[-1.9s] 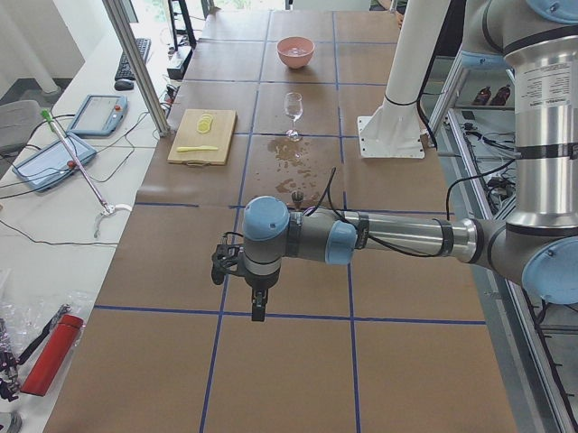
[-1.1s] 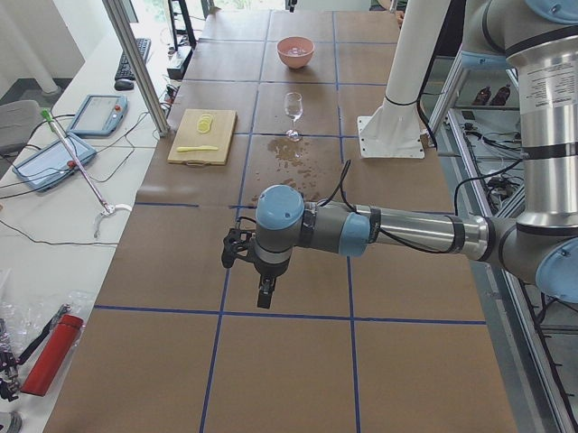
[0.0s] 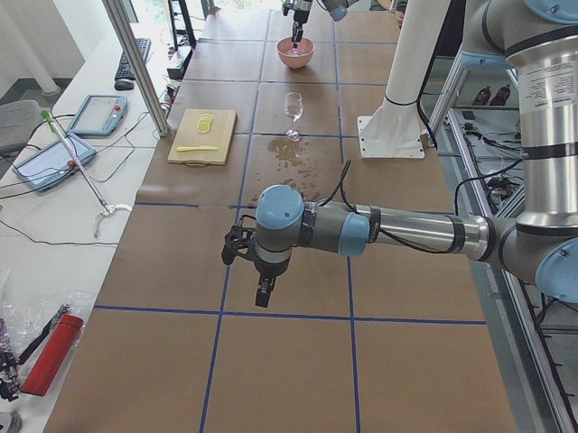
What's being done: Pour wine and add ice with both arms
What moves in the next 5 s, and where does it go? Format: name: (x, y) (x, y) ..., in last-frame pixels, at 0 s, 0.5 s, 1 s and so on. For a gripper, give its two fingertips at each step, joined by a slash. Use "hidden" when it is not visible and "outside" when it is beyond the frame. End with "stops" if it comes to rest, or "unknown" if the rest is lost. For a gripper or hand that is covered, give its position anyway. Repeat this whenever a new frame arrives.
clear ice cube: (295, 51) (295, 51) (295, 51) (294, 49) (293, 47) (293, 44) (293, 41) (290, 39) (285, 39) (285, 47) (284, 55)
robot's right gripper: (295, 48)/(293, 42) (297, 52)/(295, 47) (297, 54)/(296, 49) (297, 54)/(296, 51) (295, 51)/(294, 49) (293, 41)/(292, 39) (294, 39)/(293, 37) (293, 38)/(292, 37) (287, 38)/(286, 36) (279, 40)/(278, 38) (280, 49)/(280, 47)

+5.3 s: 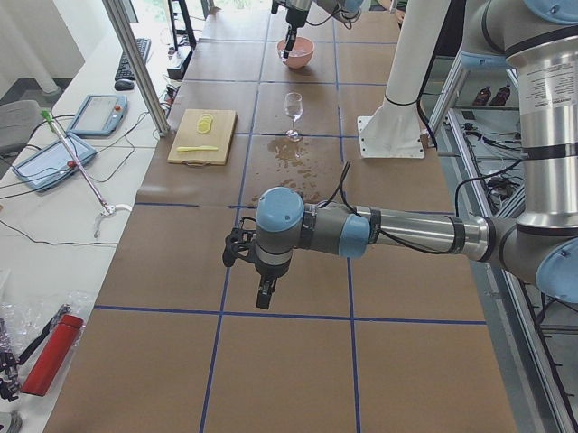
clear ice cube: (284, 60) (288, 76) (292, 90) (294, 93) (294, 96) (294, 101) (294, 107) (294, 112) stops
robot's right gripper: (283, 56)/(284, 54) (287, 76)/(287, 72) (291, 87)/(292, 83) (293, 91)/(293, 87) (294, 93)/(295, 89) (294, 93)/(295, 89) (295, 94)/(295, 86) (295, 89)/(296, 78) (287, 64)/(286, 51) (277, 36)/(273, 24) (278, 17)/(273, 7)

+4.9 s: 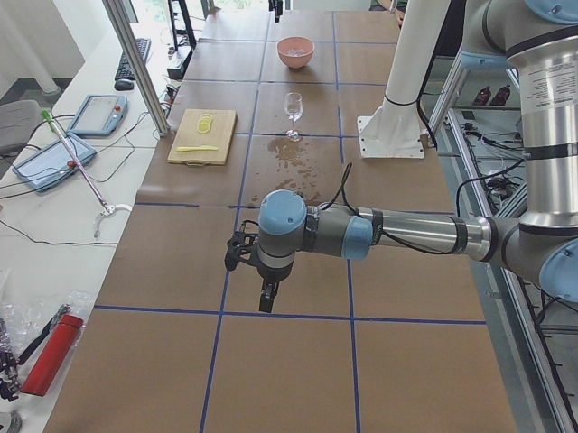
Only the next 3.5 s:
robot's left gripper: (267, 307)/(275, 276) (273, 311)/(280, 279) (282, 315)/(287, 283) stops
robot's right gripper: (277, 21)/(271, 11) (288, 8)/outside (299, 4)/outside (300, 1)/outside (299, 1)/outside stops

